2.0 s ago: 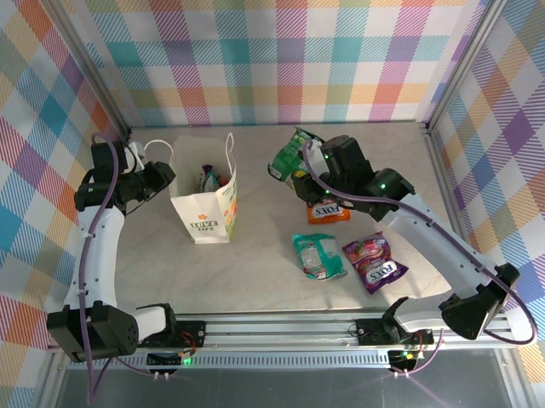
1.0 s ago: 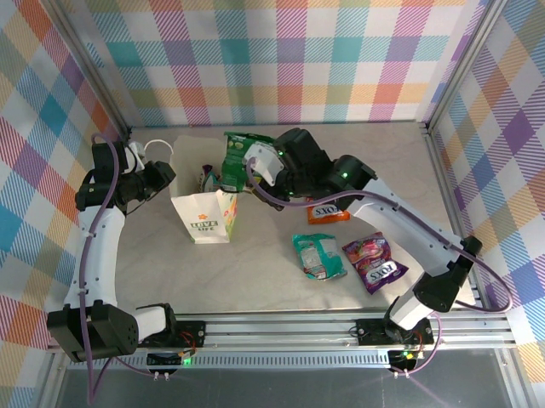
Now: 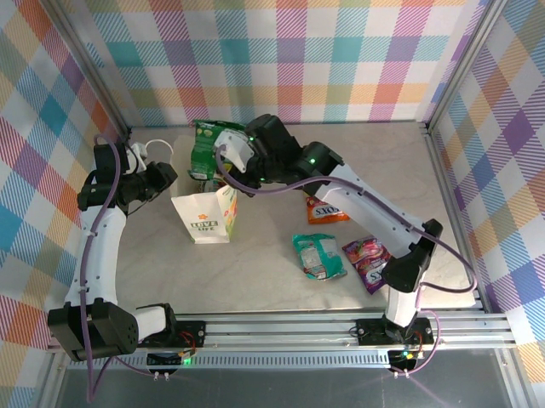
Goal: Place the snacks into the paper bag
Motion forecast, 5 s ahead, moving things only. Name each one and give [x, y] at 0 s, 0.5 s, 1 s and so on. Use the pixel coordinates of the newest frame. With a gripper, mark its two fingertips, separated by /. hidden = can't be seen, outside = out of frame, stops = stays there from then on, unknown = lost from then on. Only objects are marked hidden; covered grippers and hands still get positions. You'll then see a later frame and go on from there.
green snack packet: [217, 151] [206, 150] [194, 149] [196, 153] [200, 160] [204, 167] [204, 180] [197, 186] [192, 183] stops
robot's right gripper: [226, 177]/[228, 173] [209, 174]/[211, 171] [198, 174]/[200, 171] [202, 174]/[204, 171] [211, 183]/[213, 180] [213, 188]/[215, 185] [212, 188]/[220, 177] [218, 172]/[229, 160] [226, 164]/[239, 153] [261, 183]/[278, 171] [299, 192]/[318, 185]

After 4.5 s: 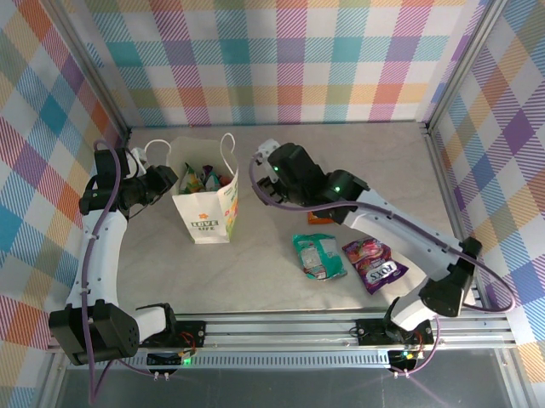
teal snack packet: [318, 256] [318, 256] [318, 256] [318, 256] [318, 256] [318, 256] [318, 256] [318, 256] [312, 254] [305, 252] [303, 252]
robot's right gripper: [260, 183]/[277, 170] [299, 192]/[318, 185] [315, 213]/[335, 210] [322, 231]/[343, 233] [323, 242]/[346, 248] [319, 247]/[345, 255] [318, 251]/[343, 259] [316, 254]/[339, 261] [314, 252]/[330, 260] [308, 250]/[318, 256] [306, 252]/[326, 261]

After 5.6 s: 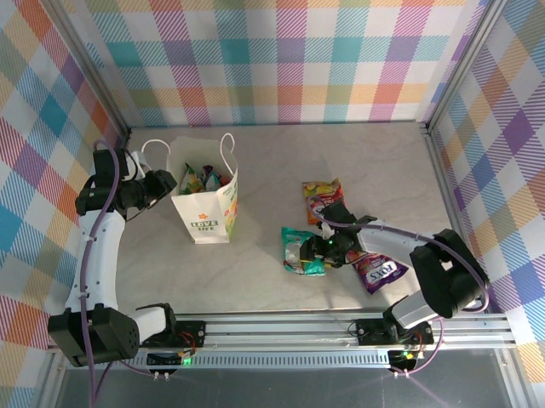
teal snack packet: [303, 252] [301, 250] [309, 246] [312, 232] [309, 208] [295, 182] [273, 166] [251, 158] [227, 152] [207, 149] [199, 149]
robot's left gripper: [165, 189]/[173, 183] [165, 189]/[173, 183] [164, 188]/[172, 182] [162, 184]/[170, 177] [162, 183]/[170, 175] [163, 178]/[171, 171] [166, 178]/[173, 171] [169, 179]/[175, 174] [173, 179]/[178, 175] stops
robot's right gripper: [301, 259]/[318, 264] [303, 257]/[310, 258] [310, 253]/[314, 254] [311, 238]/[316, 239] [310, 217]/[314, 218] [296, 192]/[300, 192] [276, 176]/[280, 174] [259, 170]/[263, 168] [234, 161]/[238, 159] [212, 158]/[216, 156] [203, 157]/[208, 154]

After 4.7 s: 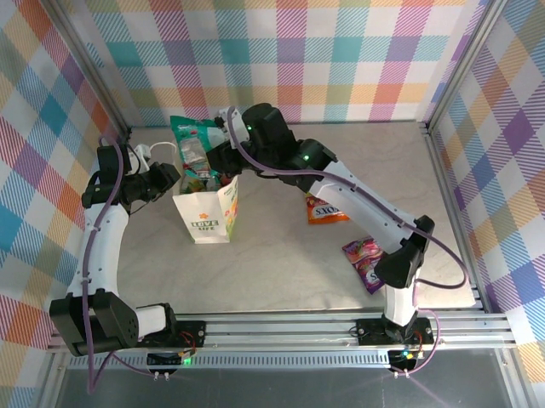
teal snack packet: [198, 148] [199, 150] [200, 152] [201, 159] [199, 167] [198, 173] [201, 181] [204, 190] stops
robot's right gripper: [207, 157]/[211, 154] [204, 157]/[209, 154] [205, 158]/[210, 156] [207, 164]/[212, 162] [203, 175]/[208, 172] [201, 181]/[207, 178] [199, 182]/[208, 179] [203, 182]/[211, 179] [211, 178]/[219, 174] [253, 186]/[263, 181] [313, 191]/[325, 190]

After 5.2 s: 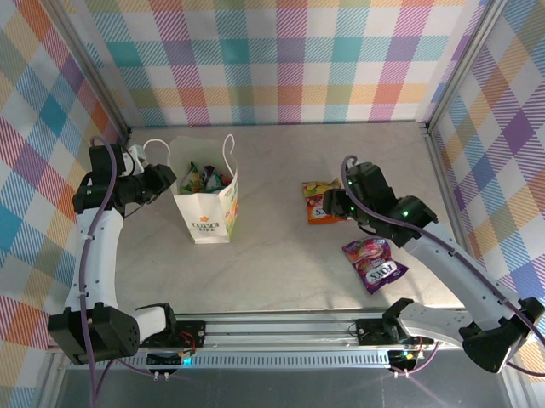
purple Fox's candy packet: [375, 262] [375, 262] [375, 262] [375, 262] [375, 262] [375, 262] [375, 262] [374, 262] [374, 262] [373, 262] [373, 251]
robot's right gripper: [328, 198]/[344, 198] [362, 210]/[391, 222] [374, 230]/[401, 250] [371, 251]/[392, 276] [367, 253]/[387, 277] [370, 257]/[390, 281] [377, 258]/[398, 284] [370, 262]/[389, 288] [363, 255]/[381, 281] [368, 263]/[379, 280] [369, 261]/[374, 267]

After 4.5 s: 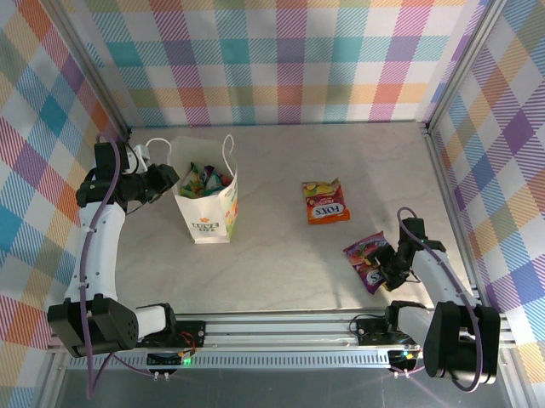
purple Fox's candy packet: [373, 262] [373, 251] [373, 240] [360, 214] [337, 178] [302, 147] [271, 135] [235, 134] [206, 137] [197, 146] [192, 153]
robot's left gripper: [172, 183]/[177, 178] [171, 183]/[177, 178] [170, 180]/[176, 175] [169, 179]/[175, 173] [168, 178]/[174, 173] [167, 177]/[174, 171] [167, 176]/[174, 170] [165, 176]/[171, 170] [161, 176]/[167, 170] stops
robot's right gripper: [368, 263]/[379, 280] [369, 261]/[374, 267] [373, 249]/[376, 253] [364, 226]/[367, 228] [342, 190]/[346, 192] [309, 159]/[313, 160] [279, 146]/[283, 146] [246, 142]/[250, 141] [219, 138]/[223, 134] [209, 145]/[212, 141] [200, 150]/[202, 144]

